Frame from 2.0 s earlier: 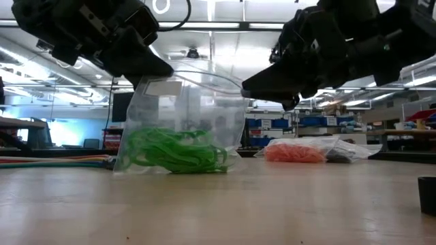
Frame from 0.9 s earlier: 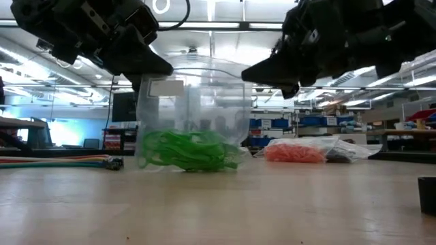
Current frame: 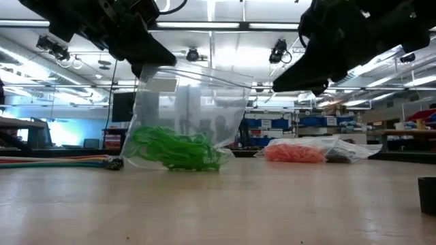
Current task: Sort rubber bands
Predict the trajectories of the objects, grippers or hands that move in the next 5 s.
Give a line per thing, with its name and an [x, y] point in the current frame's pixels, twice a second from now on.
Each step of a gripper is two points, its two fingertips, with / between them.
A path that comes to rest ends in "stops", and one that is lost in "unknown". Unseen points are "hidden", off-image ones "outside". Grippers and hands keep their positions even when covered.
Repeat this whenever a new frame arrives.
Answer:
clear zip bag of green rubber bands: [187, 116] [187, 116] [186, 116] [185, 116] [182, 117] [178, 120] stops
robot's left gripper: [175, 60]/[174, 58] [176, 60]/[171, 51] [195, 36]/[188, 22] [224, 72]/[214, 56] [226, 99]/[219, 91] [207, 83]/[207, 83] [204, 93]/[189, 80] [201, 91]/[195, 87] [186, 92]/[184, 91] [178, 103]/[167, 98] [160, 101]/[160, 100]
robot's right gripper: [274, 85]/[274, 88] [242, 96]/[243, 103] [238, 83]/[239, 87] [232, 77]/[232, 77] [231, 83]/[231, 83] stops

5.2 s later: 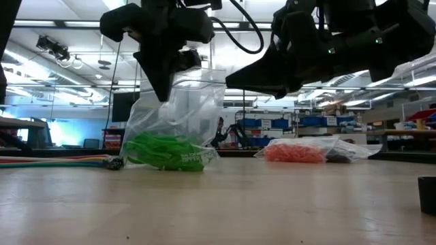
clear zip bag of green rubber bands: [174, 121] [173, 122] [172, 122] [170, 122] [170, 122] [170, 122] [170, 122] [231, 117] [268, 135] [277, 138] [285, 141]
clear zip bag of orange rubber bands: [298, 150] [298, 150] [298, 150] [298, 150] [298, 150] [298, 150] [298, 150] [298, 150] [301, 150] [305, 151] [308, 152]
clear zip bag of black rubber bands: [346, 151] [346, 151] [346, 151] [346, 151] [346, 151] [346, 151] [346, 151] [346, 151] [347, 151] [354, 151] [358, 152]
robot's left gripper: [164, 100]/[163, 99] [155, 101]/[155, 101] [157, 101]/[157, 101] [158, 100]/[158, 100] [154, 99]/[154, 99] [154, 99]/[154, 99] [155, 101]/[155, 101] [219, 66]/[215, 65] [204, 34]/[200, 29] [129, 5]/outside [86, 32]/[75, 17]
robot's right gripper: [228, 81]/[228, 82] [225, 91]/[229, 95] [223, 86]/[226, 92] [202, 94]/[205, 98] [199, 93]/[203, 96] [201, 91]/[202, 92] [201, 91]/[201, 91] [240, 80]/[240, 80] [281, 117]/[281, 117] [304, 122]/[307, 121] [294, 33]/[298, 46]

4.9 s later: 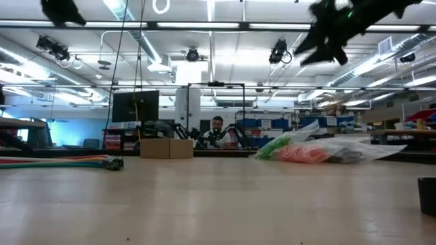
robot's left gripper: [89, 24]/[78, 8] [106, 51]/[94, 35] [116, 63]/[109, 51] [115, 73]/[109, 66] stops
robot's right gripper: [293, 59]/[300, 67] outside outside/[368, 3] [372, 24]/[361, 33] [367, 31]/[357, 40] stops

